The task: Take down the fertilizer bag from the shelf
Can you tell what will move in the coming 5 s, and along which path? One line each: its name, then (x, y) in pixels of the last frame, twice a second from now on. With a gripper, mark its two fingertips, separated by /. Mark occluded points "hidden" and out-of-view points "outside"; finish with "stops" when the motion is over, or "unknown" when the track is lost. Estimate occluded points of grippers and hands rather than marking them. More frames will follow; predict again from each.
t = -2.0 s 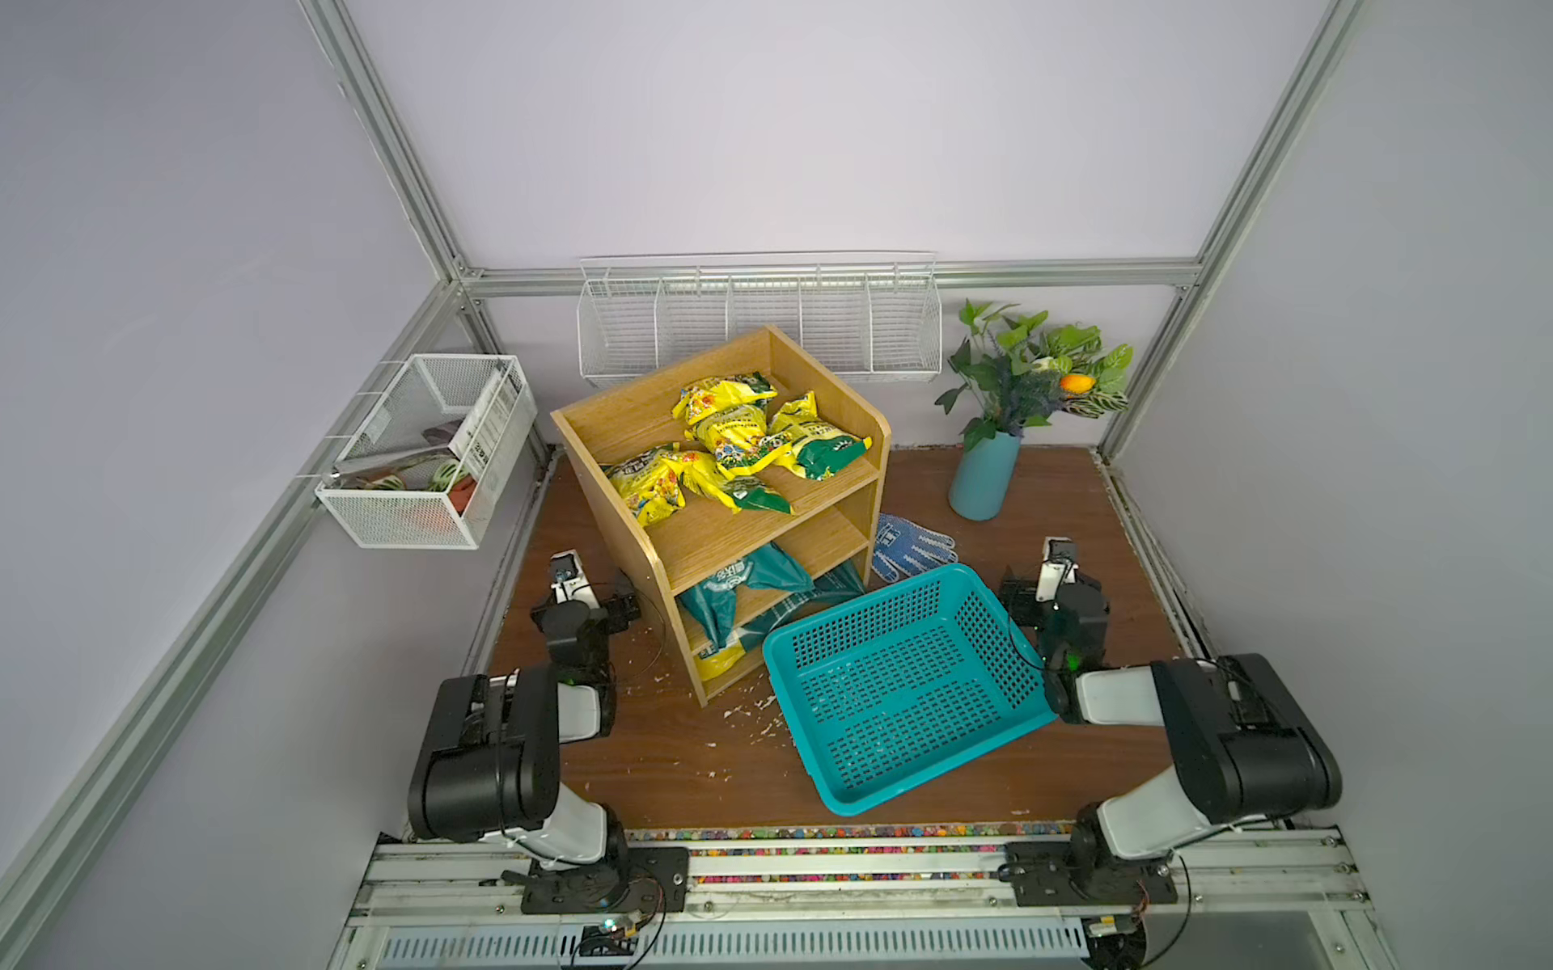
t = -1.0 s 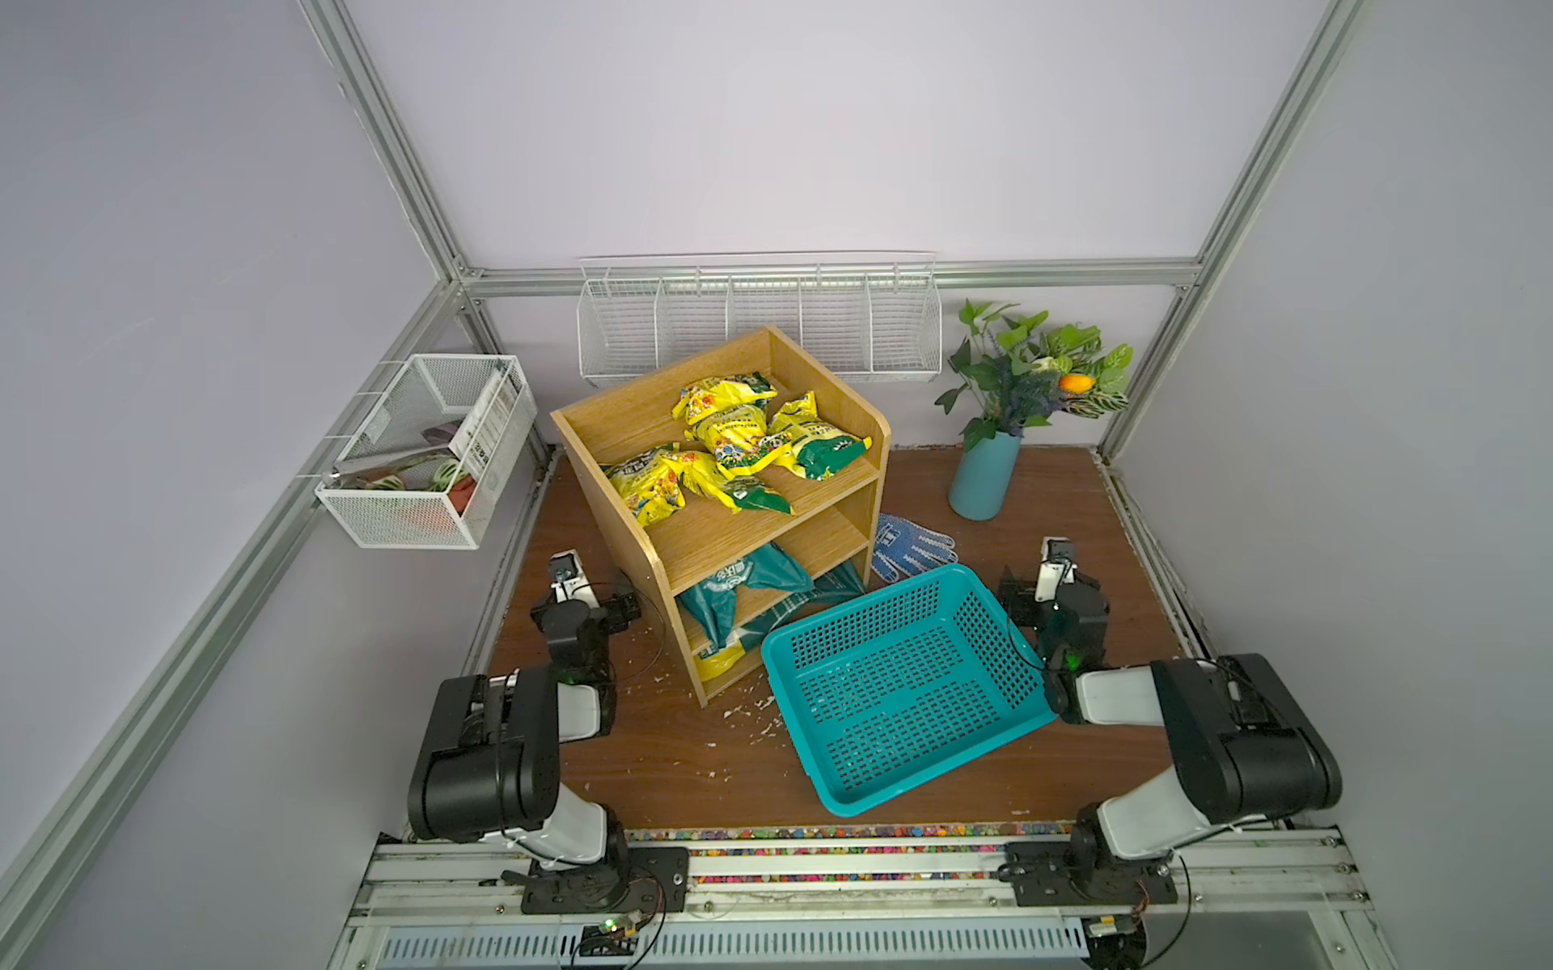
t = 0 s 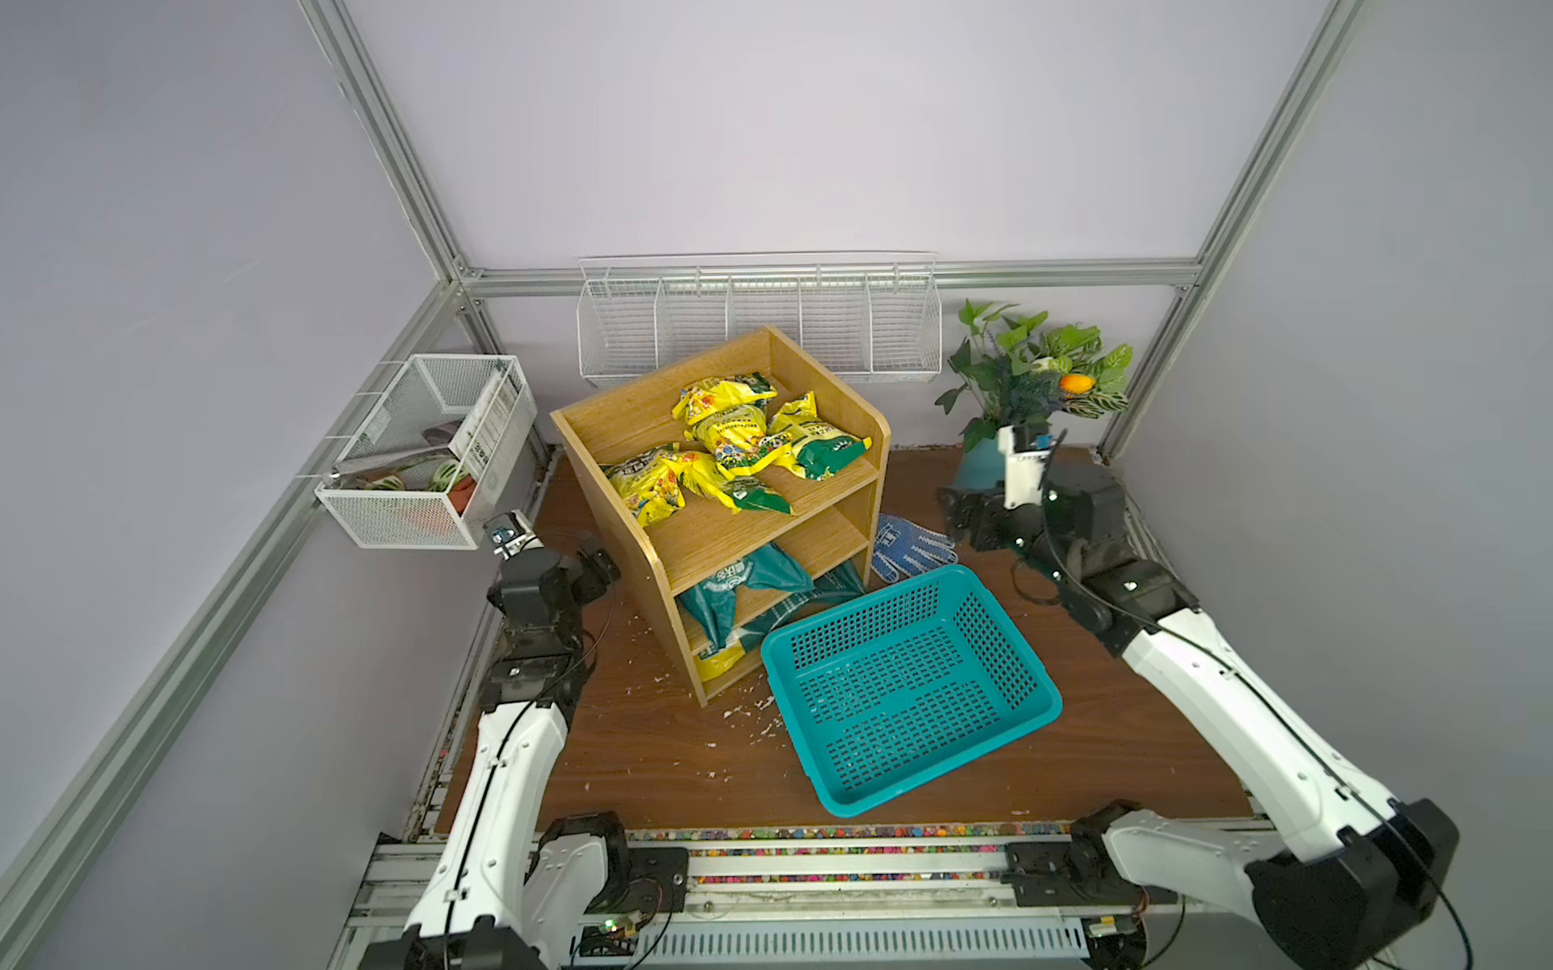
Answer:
teal and orange fertilizer bag: (726, 570) (726, 570) (726, 570) (726, 570) (756, 556) (778, 550) (781, 550) (781, 550) (779, 548) (808, 555) (876, 541)
robot's left gripper: (525, 569)/(588, 538) (581, 623)/(635, 589) (585, 628)/(639, 596) (582, 624)/(637, 593) (581, 621)/(636, 590) (582, 620)/(637, 590) (581, 618)/(636, 587) (579, 617)/(634, 587) (547, 601)/(609, 568) (526, 491)/(597, 472) (703, 465)/(768, 479)
robot's right gripper: (941, 489)/(997, 485) (784, 601)/(814, 601) (704, 611)/(724, 618) (696, 608)/(700, 610) (766, 587)/(767, 588) (820, 557)/(846, 569) (796, 595)/(836, 607) (780, 578)/(805, 594) (797, 571)/(798, 572) (844, 575)/(846, 575) (917, 538)/(918, 538)

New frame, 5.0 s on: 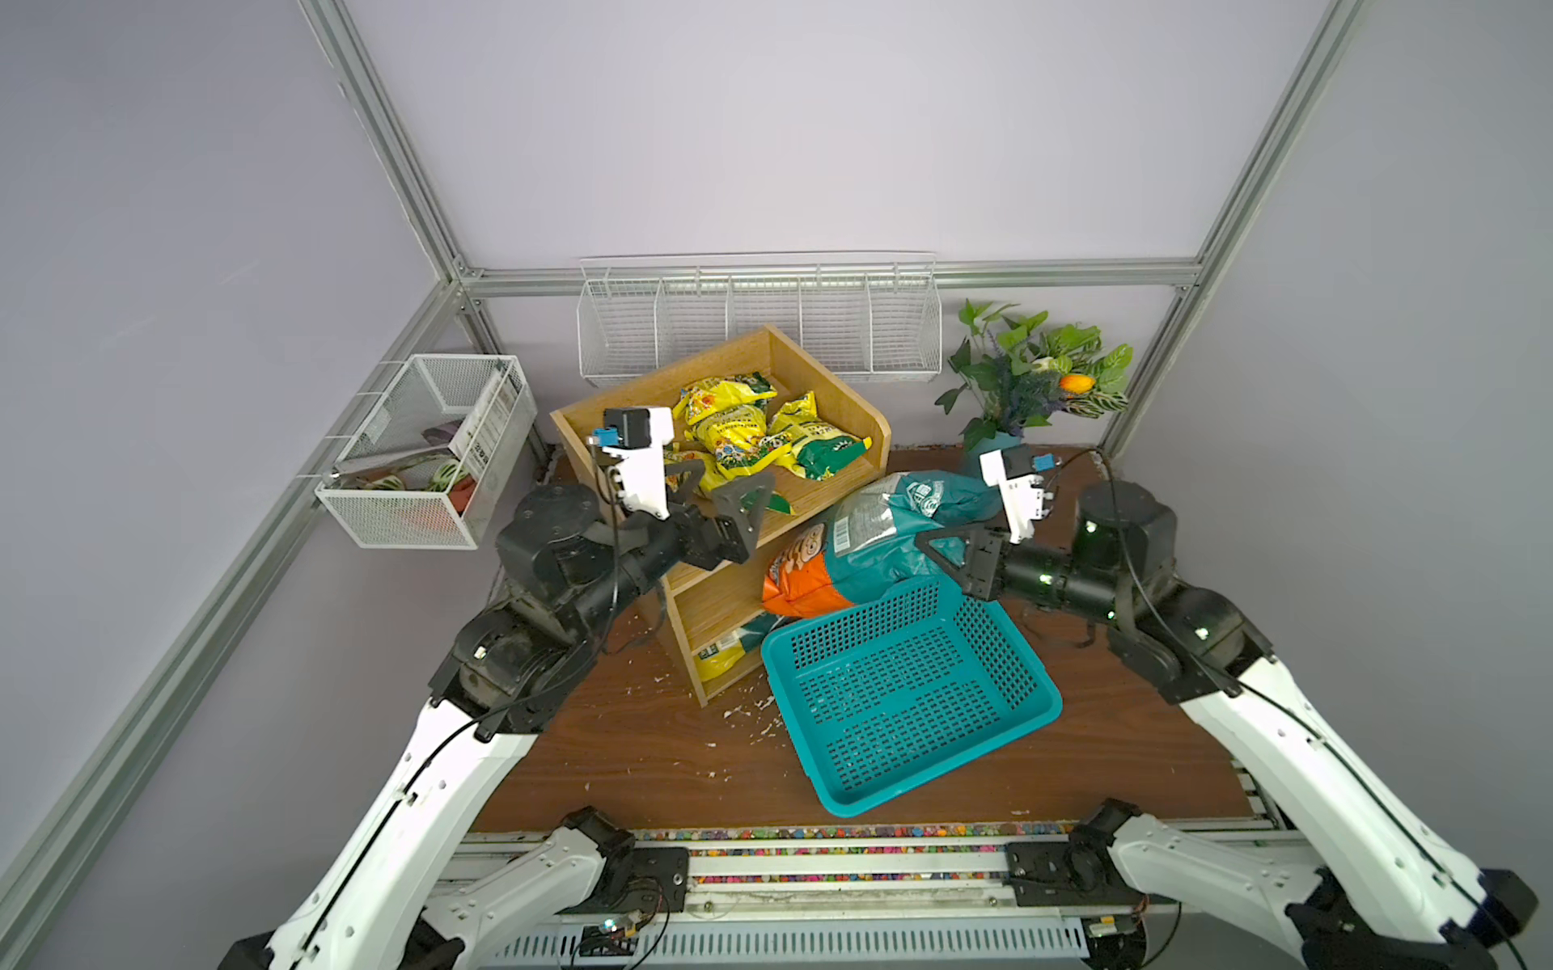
teal and orange fertilizer bag: (876, 541) (934, 563) (922, 616) (941, 625) (965, 636) (976, 641) (990, 660) (987, 637) (983, 611) stops
robot's left gripper: (703, 465)/(768, 479) (742, 466)/(802, 484) (798, 535)/(849, 557) (831, 583)/(879, 604) (829, 653)/(869, 671) (814, 664)/(857, 681) (813, 657)/(857, 675) (808, 659)/(853, 677) (805, 659)/(850, 677) (804, 658)/(849, 676) (808, 642)/(855, 660)
robot's right gripper: (917, 538)/(918, 538) (954, 526)/(956, 526) (942, 575)/(943, 575) (969, 592)/(971, 592) (996, 609)/(1010, 606) (1000, 601)/(1060, 604) (1004, 562)/(1068, 574) (1022, 568)/(1030, 570) (982, 530)/(983, 530) (982, 546)/(982, 546) (967, 497)/(1003, 496)

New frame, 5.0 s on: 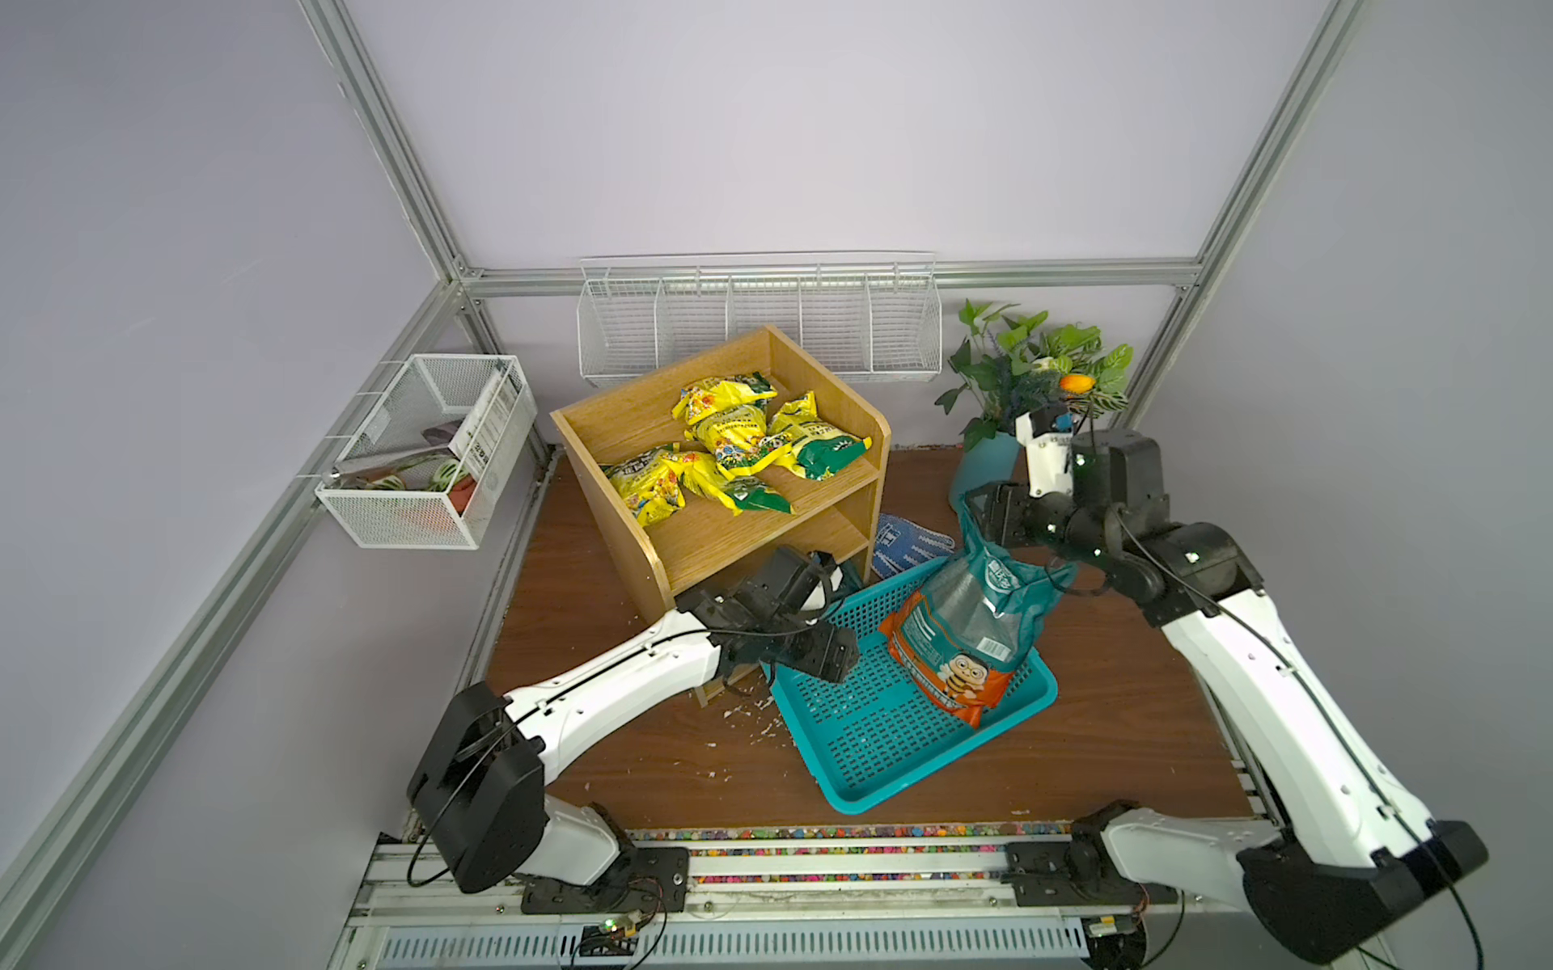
teal and orange fertilizer bag: (978, 618) (980, 618) (983, 608) (990, 599) (1067, 597) (1111, 598) stops
teal plastic basket: (908, 681) (908, 681) (908, 678) (922, 668) (994, 655) (1034, 650) stops
robot's left gripper: (808, 642)/(855, 660) (805, 599)/(854, 622) (709, 586)/(774, 605) (683, 592)/(749, 604) (708, 585)/(774, 600) (710, 585)/(775, 600) (709, 584)/(775, 599) (699, 575)/(765, 591) stops
robot's right gripper: (967, 497)/(1003, 496) (873, 579)/(904, 568) (778, 708)/(815, 679) (779, 700)/(791, 693) (864, 660)/(876, 658) (863, 644)/(897, 639) (773, 640)/(811, 652) (755, 609)/(777, 624) (786, 606)/(808, 626) (770, 591)/(786, 606) (789, 616)/(790, 617)

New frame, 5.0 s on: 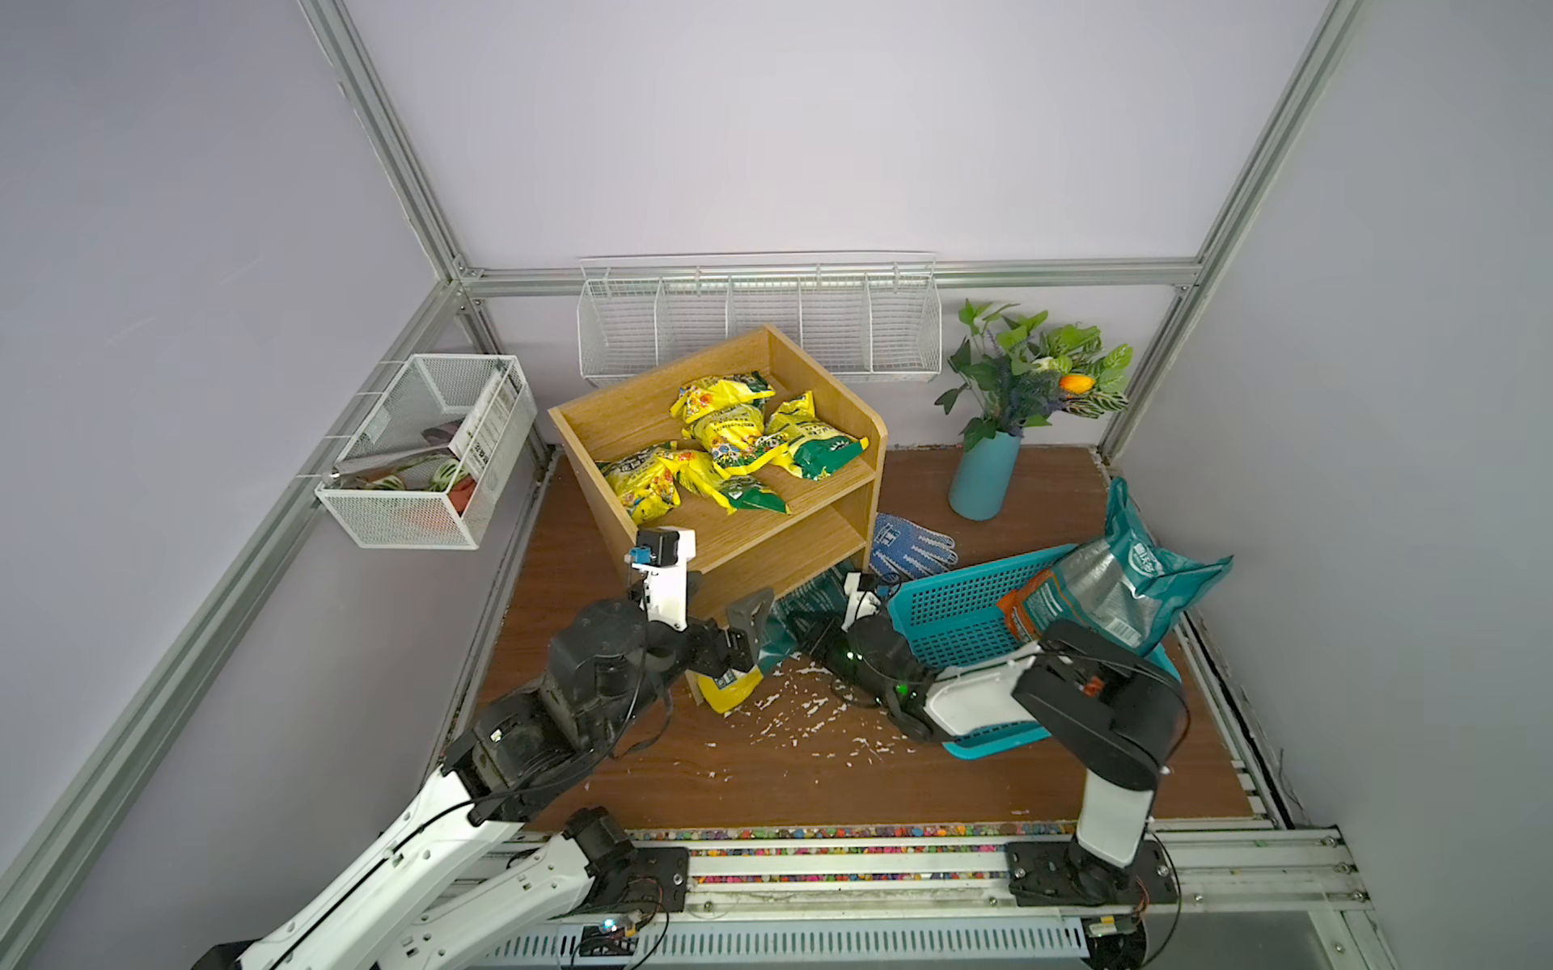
teal and yellow fertilizer bag: (774, 633) (790, 663) (834, 661) (911, 616) (1008, 559) (1043, 552) (1029, 586) (1027, 609) stops
robot's left gripper: (701, 574)/(768, 591) (711, 572)/(777, 590) (714, 573)/(780, 591) (752, 578)/(813, 599) (776, 584)/(834, 607) (785, 585)/(843, 606) stops
robot's right gripper: (789, 616)/(790, 617) (808, 645)/(810, 646) (833, 659)/(835, 658) (904, 625)/(906, 624) (1000, 569)/(1003, 568) (1006, 544)/(1008, 544) (1000, 593)/(1004, 592) (1026, 578)/(1087, 582) (1055, 515)/(1114, 531) (1062, 517)/(1116, 532) (1058, 542)/(1059, 542)

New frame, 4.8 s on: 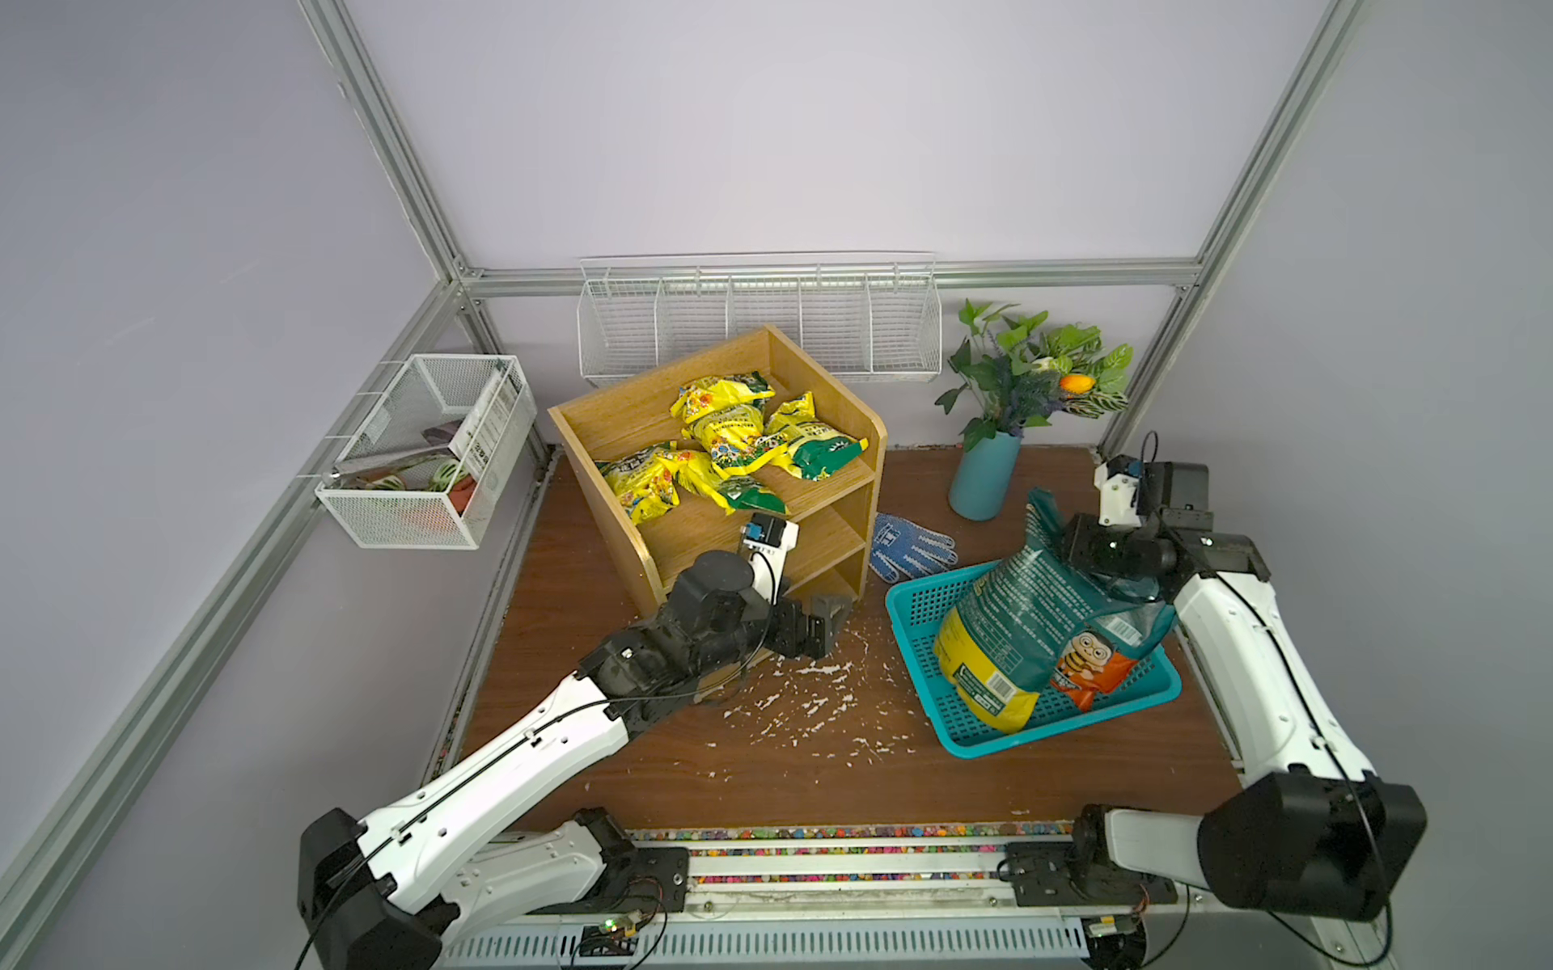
small yellow and green bag: (813, 441) (813, 441) (813, 441) (813, 441) (813, 441) (813, 441) (813, 441) (812, 434) (813, 427) (893, 430) (946, 487)
robot's left gripper: (791, 582)/(848, 603) (790, 582)/(846, 602) (790, 581)/(847, 601) (787, 583)/(845, 604) (784, 581)/(842, 601) (771, 607)/(828, 625) stops
robot's right gripper: (1055, 538)/(1072, 543) (1078, 528)/(1079, 528) (1105, 524)/(1106, 525) (1079, 492)/(1118, 499) (960, 453)/(1010, 443) (822, 476)/(863, 467) (810, 451)/(854, 457) (809, 445)/(837, 454) (828, 438)/(831, 439) (894, 413)/(899, 413) (976, 505)/(982, 504)

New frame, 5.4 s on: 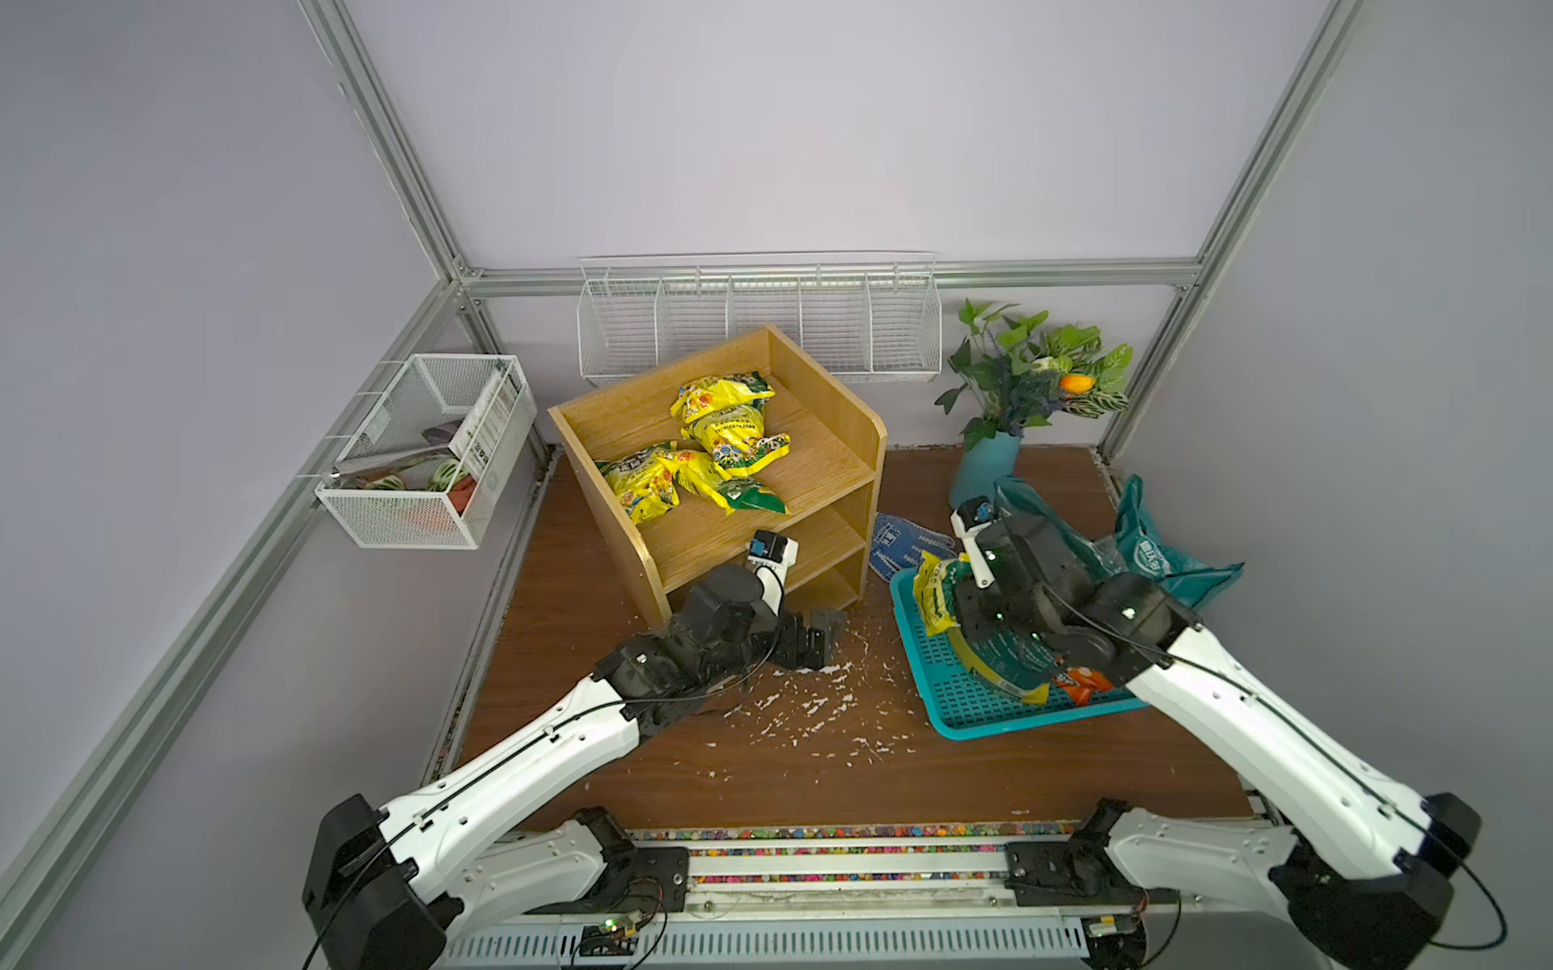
small yellow and green bag: (954, 597) (939, 633) (935, 644) stops
small yellow and green bag: (726, 485) (726, 485) (726, 485) (726, 485) (726, 485) (726, 485) (728, 487) (764, 483) (874, 483) (931, 518) (941, 597)
small yellow printed bag: (738, 439) (738, 439) (738, 439) (738, 439) (738, 439) (738, 439) (738, 441) (748, 443) (775, 442) stops
robot's left gripper: (785, 600)/(842, 618) (786, 600)/(842, 618) (783, 598)/(841, 616) (783, 601)/(839, 619) (763, 629)/(819, 644) (755, 644)/(811, 658) (758, 641)/(814, 655) (759, 638)/(815, 653) (766, 632)/(822, 646) (775, 623)/(830, 638) (784, 620)/(839, 636)
robot's right gripper: (961, 587)/(966, 585) (937, 618)/(941, 616) (908, 621)/(935, 609) (906, 523)/(945, 514) (755, 522)/(787, 503) (720, 507)/(756, 475) (725, 501)/(729, 497) (786, 492)/(787, 491) (920, 486)/(922, 486) (967, 525)/(968, 525) (957, 583)/(958, 583)

